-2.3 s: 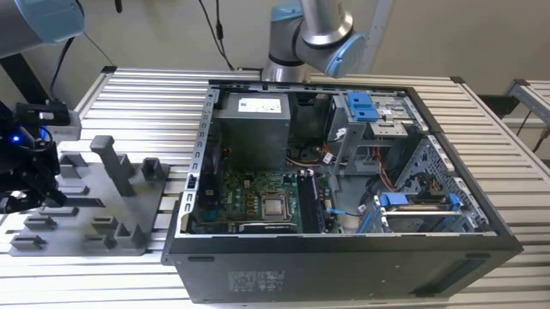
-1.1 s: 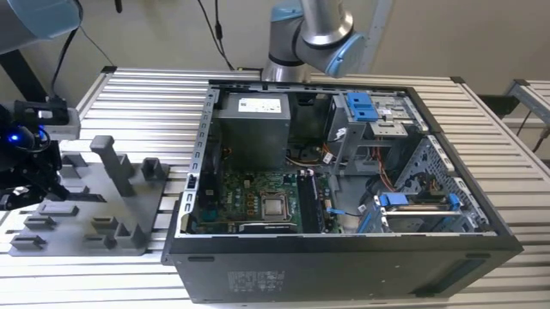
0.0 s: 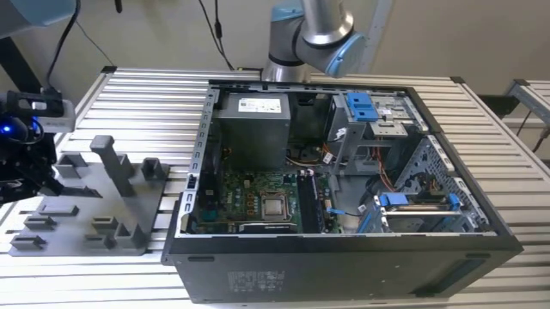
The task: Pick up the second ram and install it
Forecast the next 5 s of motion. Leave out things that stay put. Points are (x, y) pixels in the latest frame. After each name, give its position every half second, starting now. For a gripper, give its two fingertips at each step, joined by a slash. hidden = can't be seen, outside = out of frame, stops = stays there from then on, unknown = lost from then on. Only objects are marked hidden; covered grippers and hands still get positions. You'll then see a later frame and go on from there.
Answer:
RAM stick: (64, 191) (62, 189) (60, 187) (57, 185) (55, 182) (52, 178) (50, 175) (47, 171) (41, 165) (35, 158) (29, 151)
gripper: (58, 194)/(57, 196) (55, 192)/(54, 195) (52, 190)/(51, 192) (50, 187)/(48, 189) (47, 184)/(45, 186) (44, 181)/(43, 183) (41, 178)/(40, 180) (39, 175)/(38, 178) (37, 173)/(36, 175) (34, 169)/(32, 171) (24, 158)/(23, 161)

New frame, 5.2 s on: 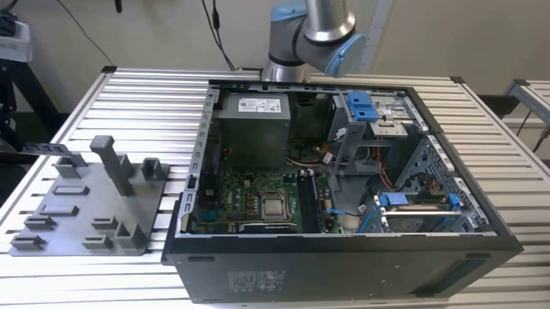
RAM stick: (27, 148) (15, 134) (4, 120) (2, 118) (5, 117) (9, 117) (20, 117) (30, 117) (40, 117) (50, 118) (57, 118)
gripper: (20, 154)/(19, 156) (10, 142)/(8, 144) outside outside outside outside (9, 121)/(7, 123) (20, 121)/(18, 123) (30, 121)/(28, 123) (38, 121)/(36, 123) (47, 121)/(45, 123)

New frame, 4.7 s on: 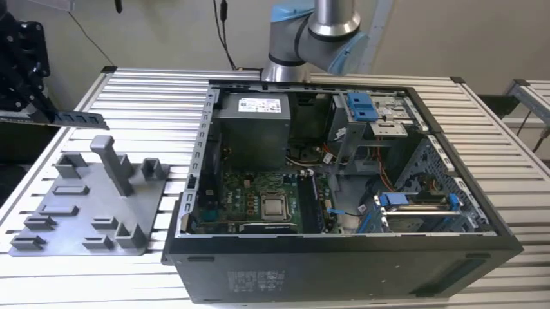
RAM stick: (54, 118) (60, 118) (67, 118) (76, 118) (84, 119) (93, 119) (105, 119) (117, 118) (130, 118) (143, 118) (154, 118)
gripper: (41, 121)/(40, 123) (51, 121)/(49, 123) (60, 121)/(59, 124) (70, 121)/(68, 124) (79, 121)/(77, 124) (88, 121)/(86, 124) (99, 121)/(98, 124) (112, 121)/(110, 124) (125, 121)/(124, 124) (138, 121)/(137, 124) (151, 121)/(150, 123)

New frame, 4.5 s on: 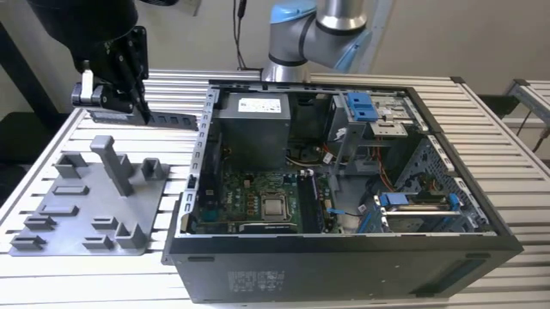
RAM stick: (143, 118) (154, 118) (166, 118) (178, 118) (188, 118) (199, 118) (209, 118) (220, 119) (230, 119) (241, 119) (250, 119)
gripper: (138, 121)/(137, 124) (151, 121)/(150, 123) (163, 121)/(162, 123) (174, 121)/(173, 123) (185, 121)/(184, 123) (194, 121)/(194, 123) (204, 121)/(204, 123) (215, 120)/(214, 123) (225, 120)/(225, 123) (236, 120)/(235, 123) (249, 120)/(249, 123)

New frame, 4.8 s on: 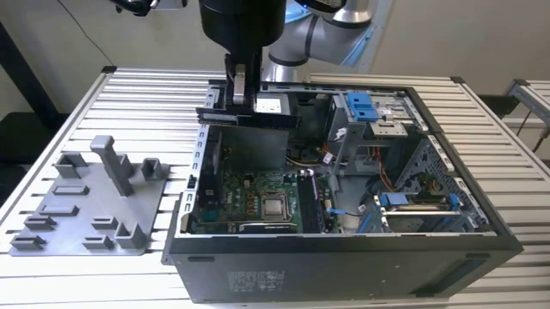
RAM stick: (248, 119) (254, 119) (260, 119) (266, 119) (273, 119) (277, 120) (283, 121) (288, 121) (291, 121) (294, 122) (298, 122)
gripper: (243, 120)/(243, 123) (254, 120)/(254, 123) (257, 121)/(257, 123) (262, 121)/(262, 123) (268, 121)/(269, 123) (275, 121)/(275, 123) (280, 121)/(281, 123) (285, 121)/(286, 124) (289, 121)/(290, 124) (293, 121)/(294, 124) (296, 121)/(297, 124)

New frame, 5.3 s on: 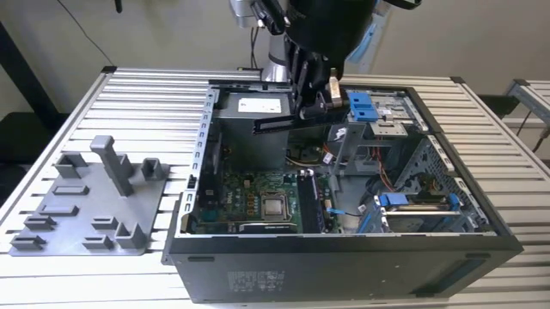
RAM stick: (300, 122) (303, 122) (306, 123) (310, 123) (312, 124) (313, 125) (315, 127) (318, 128) (322, 128) (326, 129) (328, 129)
gripper: (298, 122)/(299, 124) (301, 122)/(302, 124) (306, 122)/(307, 124) (308, 123)/(309, 125) (310, 124)/(310, 126) (311, 125)/(311, 128) (312, 127)/(313, 129) (313, 127)/(314, 129) (317, 128)/(318, 130) (322, 129)/(323, 131) (325, 129)/(326, 131)

